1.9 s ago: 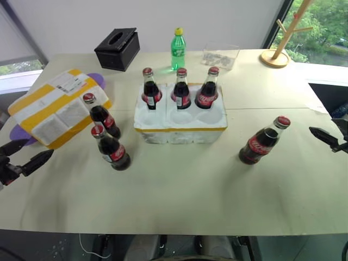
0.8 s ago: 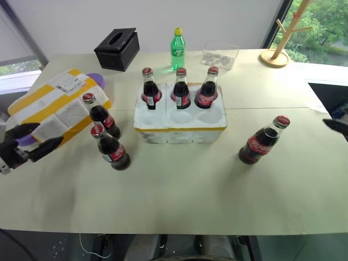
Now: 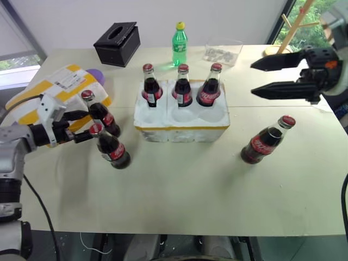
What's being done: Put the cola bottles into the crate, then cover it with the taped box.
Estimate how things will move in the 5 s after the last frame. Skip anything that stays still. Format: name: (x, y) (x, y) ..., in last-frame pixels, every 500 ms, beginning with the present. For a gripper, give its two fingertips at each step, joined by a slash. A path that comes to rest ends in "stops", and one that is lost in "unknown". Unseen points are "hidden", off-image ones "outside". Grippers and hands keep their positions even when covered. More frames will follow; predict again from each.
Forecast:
glass cola bottle: (103, 116) (103, 116) (99, 102) (109, 56) (174, 48) (185, 64) (184, 83) (183, 93) (182, 103) stops
left gripper: (101, 131)/(91, 113) (110, 125)/(100, 110) (114, 113)/(105, 100) (129, 75)/(118, 56) (190, 66)/(183, 50) (200, 81)/(195, 65) (200, 90)/(194, 75) (202, 64)/(194, 52) (204, 39)/(194, 29) (163, 63)/(149, 45) (139, 110)/(125, 90)
right gripper: (251, 91)/(250, 66) (245, 88)/(245, 64) (240, 88)/(241, 67) (235, 95)/(239, 74) (239, 93)/(246, 74) (242, 92)/(250, 75) (243, 93)/(251, 75) (243, 93)/(251, 76) (243, 94)/(251, 76) (242, 99)/(247, 81) (242, 105)/(246, 84)

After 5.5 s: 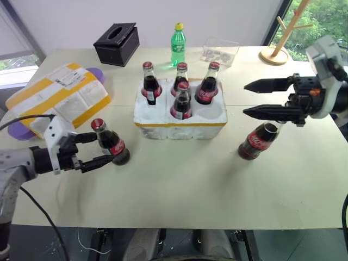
glass cola bottle: (111, 147) (109, 144) (117, 97) (142, 80) (145, 94) (150, 104) stops
glass cola bottle: (262, 139) (262, 139) (262, 139) (262, 139) (262, 139) (262, 139) (262, 139) (262, 139) (262, 139) (264, 138) (267, 87)
left gripper: (115, 157)/(101, 135) (123, 153)/(110, 137) (135, 112)/(122, 96) (157, 96)/(146, 78) (153, 110)/(147, 90) (156, 116)/(149, 97) (145, 133)/(141, 110) (147, 144)/(142, 119) (153, 147)/(148, 122) (156, 149)/(151, 124) (158, 151)/(153, 124)
right gripper: (243, 111)/(244, 88) (241, 108)/(243, 87) (238, 105)/(242, 85) (241, 102)/(247, 82) (241, 100)/(249, 82) (246, 98)/(257, 79) (297, 126)/(322, 123) (290, 148)/(316, 145) (261, 149)/(283, 141) (250, 141)/(268, 138) (244, 97)/(265, 92)

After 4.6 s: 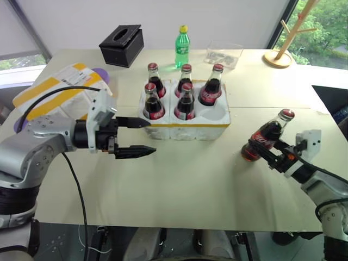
glass cola bottle: (265, 137) (268, 74) (226, 90) (212, 104) stops
white foam box with yellow tape: (59, 104) (59, 104) (59, 104) (59, 104) (59, 104) (59, 104) (59, 104) (59, 104) (56, 53) (157, 27) (171, 46)
left gripper: (157, 150)/(151, 124) (158, 151)/(153, 125) (157, 148)/(151, 123) (153, 145)/(144, 121) (95, 125)/(70, 104) (46, 137)/(30, 122) (37, 137)/(27, 126) (34, 134)/(28, 128) (23, 87)/(17, 81) (96, 51)/(91, 43) (115, 61)/(111, 53)
right gripper: (249, 140)/(266, 138) (243, 86)/(264, 80) (209, 100)/(227, 91) (201, 108)/(216, 95) (254, 86)/(265, 71) (250, 94)/(258, 74) (252, 93)/(262, 72) (255, 95)/(266, 74) (261, 98)/(271, 78) (263, 103)/(276, 84) (263, 100)/(278, 82)

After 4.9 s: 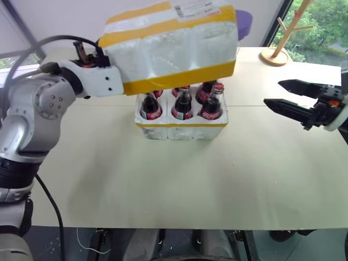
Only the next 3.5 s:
white foam box with yellow tape: (171, 46) (174, 48) (175, 50) (176, 52) (179, 66) (182, 83) (179, 87) (179, 87)
left gripper: (115, 61)/(111, 53) (115, 59)/(111, 51) (114, 57)/(111, 49) (113, 55)/(110, 47) (119, 70)/(117, 61) (127, 86)/(125, 77) (111, 113)/(109, 97) (91, 88)/(87, 77)
right gripper: (263, 101)/(278, 83) (265, 97)/(279, 82) (264, 97)/(279, 82) (264, 96)/(278, 82) (263, 98)/(278, 83) (263, 100)/(277, 86) (266, 102)/(280, 86) (265, 116)/(275, 96)

